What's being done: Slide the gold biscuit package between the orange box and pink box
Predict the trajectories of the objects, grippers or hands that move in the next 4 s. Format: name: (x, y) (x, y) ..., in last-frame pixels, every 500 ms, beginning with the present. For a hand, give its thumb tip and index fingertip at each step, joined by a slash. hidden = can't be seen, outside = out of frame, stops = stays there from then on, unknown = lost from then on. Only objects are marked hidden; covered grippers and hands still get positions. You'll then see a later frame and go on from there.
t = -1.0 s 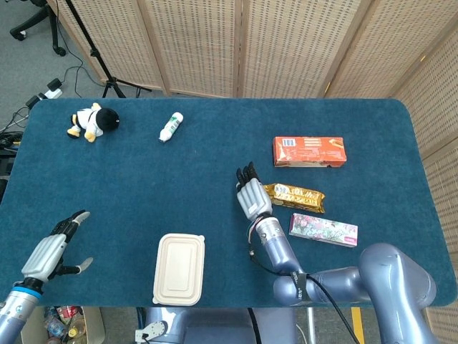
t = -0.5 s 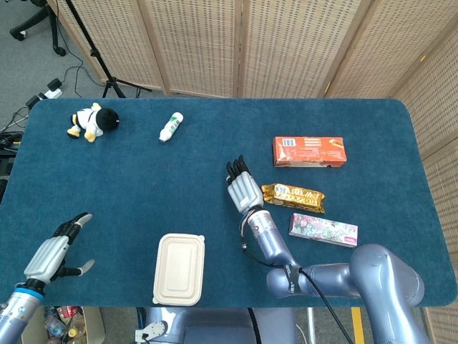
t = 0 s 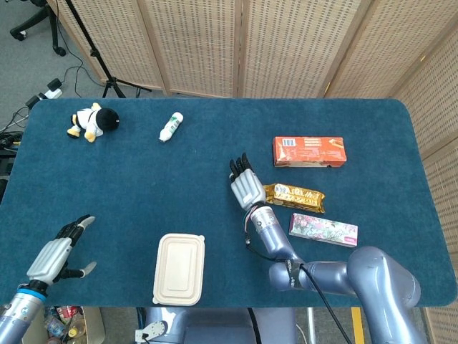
gold biscuit package: (293, 198) (294, 198) (299, 199) (306, 201) stops
left robot hand: (96, 263)/(94, 218) (97, 264)/(96, 218) (97, 264)/(97, 218) (98, 264)/(97, 218) (95, 262)/(94, 216) (92, 260)/(90, 215) (91, 260)/(90, 215) (88, 258)/(87, 213) (85, 254)/(83, 209)
right robot hand: (247, 194)/(231, 176) (254, 190)/(238, 171) (266, 191)/(251, 171) (272, 193)/(257, 172) (262, 191)/(246, 168) (261, 194)/(245, 166) (297, 217)/(282, 183) (335, 241)/(324, 202) (351, 253)/(344, 213)

